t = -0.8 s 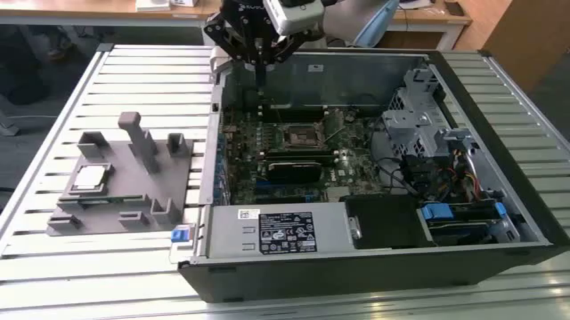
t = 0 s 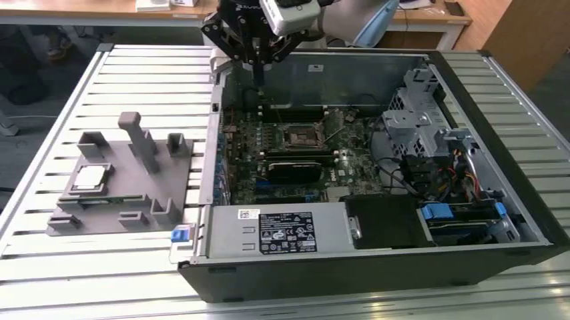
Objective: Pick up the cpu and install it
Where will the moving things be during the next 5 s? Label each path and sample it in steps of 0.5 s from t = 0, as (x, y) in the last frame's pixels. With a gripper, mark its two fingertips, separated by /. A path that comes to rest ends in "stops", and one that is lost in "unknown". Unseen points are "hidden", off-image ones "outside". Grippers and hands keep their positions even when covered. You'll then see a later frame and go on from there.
gripper: (260, 87)/(259, 87) (254, 87)/(253, 87) (247, 87)/(246, 87) (233, 86)/(232, 86) (221, 86)/(221, 86) (209, 86)/(209, 86) (198, 87)/(198, 87) (186, 87)/(186, 87) (173, 87)/(172, 87) (159, 88)/(159, 88) (145, 88)/(145, 88)

